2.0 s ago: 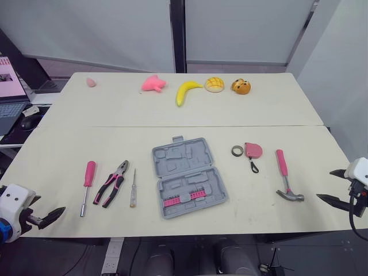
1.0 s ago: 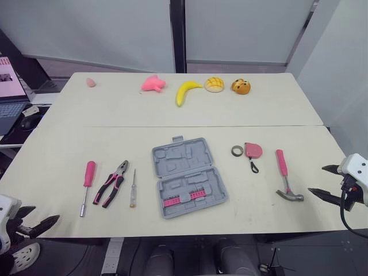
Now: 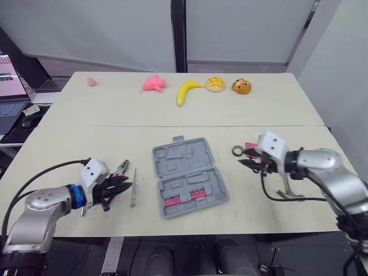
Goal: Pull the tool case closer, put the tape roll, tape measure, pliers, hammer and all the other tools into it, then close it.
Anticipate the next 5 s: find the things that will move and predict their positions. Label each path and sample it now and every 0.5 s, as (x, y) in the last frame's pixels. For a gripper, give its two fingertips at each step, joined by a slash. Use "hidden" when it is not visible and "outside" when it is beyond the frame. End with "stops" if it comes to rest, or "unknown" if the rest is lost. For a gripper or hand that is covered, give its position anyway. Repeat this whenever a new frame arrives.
gray plastic tool case: (189, 178) (189, 178) (189, 178) (190, 177) (194, 184) (193, 190) (191, 196) (190, 202) (189, 205) (189, 207) (188, 208)
left gripper: (129, 178)/(133, 183) (148, 181)/(149, 183) (157, 177)/(158, 178) (162, 175)/(163, 176) (166, 178)/(168, 180) (165, 184)/(167, 185) (163, 189)/(164, 191) (161, 195)/(162, 196) (160, 198)/(162, 200) stops
right gripper: (241, 152)/(238, 160) (225, 158)/(224, 160) (218, 164)/(217, 165) (216, 166)/(214, 167) (221, 177)/(219, 178) (221, 184)/(220, 185) (221, 189)/(219, 190) (220, 194)/(219, 195) (221, 198)/(219, 199) (221, 200)/(220, 201) (221, 201)/(220, 202)

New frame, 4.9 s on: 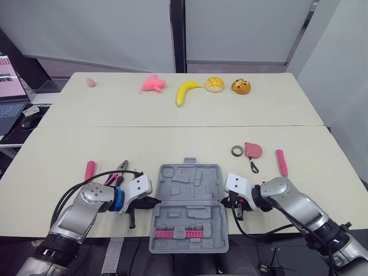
black tape roll: (237, 151) (237, 151) (237, 151) (237, 151) (237, 151) (237, 151) (237, 151) (237, 151) (237, 151) (237, 151) (220, 153)
left gripper: (160, 201)/(161, 202) (160, 201)/(161, 202) (133, 183)/(135, 185) (54, 198)/(73, 206) (45, 203)/(67, 213) (86, 185)/(101, 202) (130, 163)/(139, 188) (146, 158)/(154, 185) (162, 153)/(168, 182) (169, 152)/(174, 182) (148, 156)/(155, 183)
right gripper: (221, 201)/(220, 202) (221, 201)/(220, 202) (247, 185)/(246, 187) (298, 168)/(290, 178) (313, 170)/(300, 187) (292, 158)/(277, 178) (264, 144)/(250, 162) (252, 145)/(242, 159) (240, 145)/(234, 155) (234, 146)/(231, 151) (218, 149)/(216, 153)

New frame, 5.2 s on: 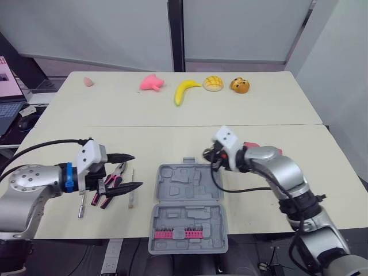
black tape roll: (209, 154) (172, 168) (169, 169) (167, 171) stops
left gripper: (135, 158)/(143, 183) (128, 162)/(135, 188) (126, 163)/(133, 189) (125, 164)/(132, 190) (124, 165)/(132, 191) (124, 166)/(132, 193) (119, 164)/(128, 188) (88, 177)/(103, 195) (52, 198)/(73, 209) (60, 197)/(79, 210) (109, 166)/(121, 189)
right gripper: (208, 151)/(205, 155) (170, 164)/(168, 168) (168, 165)/(165, 169) (165, 166)/(163, 170) (164, 167)/(161, 171) (165, 168)/(162, 172) (164, 160)/(161, 164) (215, 159)/(209, 165) (288, 170)/(277, 179) (303, 181)/(285, 197) (284, 165)/(265, 179)

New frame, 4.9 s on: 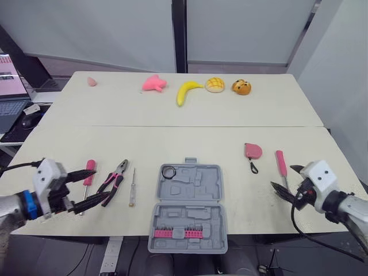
pink tape measure: (253, 152) (253, 152) (253, 152) (253, 152) (251, 159) (247, 197) (244, 208) stops
left gripper: (97, 171)/(110, 193) (160, 144)/(164, 175) (181, 145)/(182, 178) (182, 148)/(183, 181) (175, 166)/(175, 199) (174, 185)/(168, 221) (178, 189)/(171, 224) (178, 188)/(172, 224) (179, 187)/(173, 222) (182, 186)/(176, 221) (184, 185)/(179, 220)
right gripper: (290, 166)/(271, 182) (260, 161)/(243, 167) (249, 159)/(240, 164) (248, 159)/(246, 161) (253, 167)/(250, 168) (247, 208)/(244, 209) (243, 220)/(240, 221) (249, 219)/(239, 229) (250, 195)/(249, 223) (247, 194)/(247, 221) (243, 193)/(244, 218)

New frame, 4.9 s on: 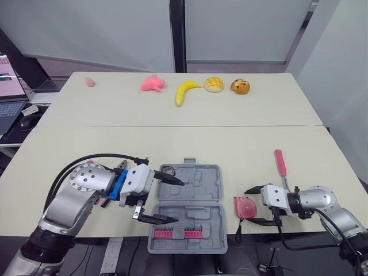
pink tape measure: (245, 209) (244, 206) (235, 189) (223, 177) (213, 177) (208, 177) stops
left gripper: (185, 185)/(179, 220) (184, 186)/(177, 221) (173, 175)/(171, 208) (171, 167)/(173, 197) (170, 171)/(172, 201) (169, 171)/(172, 200) (169, 170)/(172, 198) (169, 169)/(172, 197) (170, 168)/(173, 196) (170, 165)/(173, 193) (171, 164)/(174, 192)
right gripper: (244, 193)/(245, 219) (241, 194)/(242, 216) (234, 176)/(232, 197) (223, 166)/(219, 185) (214, 167)/(210, 185) (211, 167)/(207, 183) (210, 166)/(207, 181) (208, 165)/(207, 179) (206, 164)/(206, 176) stops

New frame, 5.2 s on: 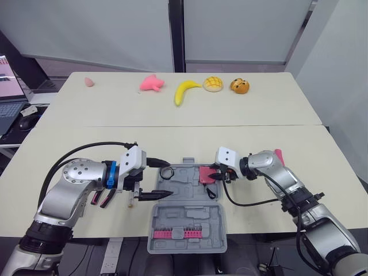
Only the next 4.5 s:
left gripper: (171, 164)/(174, 193) (121, 164)/(132, 185) (83, 173)/(99, 188) (63, 196)/(82, 206) (54, 206)/(75, 214) (53, 212)/(75, 221) (65, 207)/(88, 214) (86, 191)/(109, 196) (104, 177)/(126, 181) (107, 176)/(125, 178)
right gripper: (209, 167)/(208, 176) (243, 157)/(239, 166) (276, 160)/(268, 170) (308, 182)/(293, 198) (311, 182)/(294, 200) (255, 159)/(247, 186) (222, 154)/(219, 185) (210, 153)/(209, 185) (201, 152)/(201, 184) (201, 152)/(200, 184)

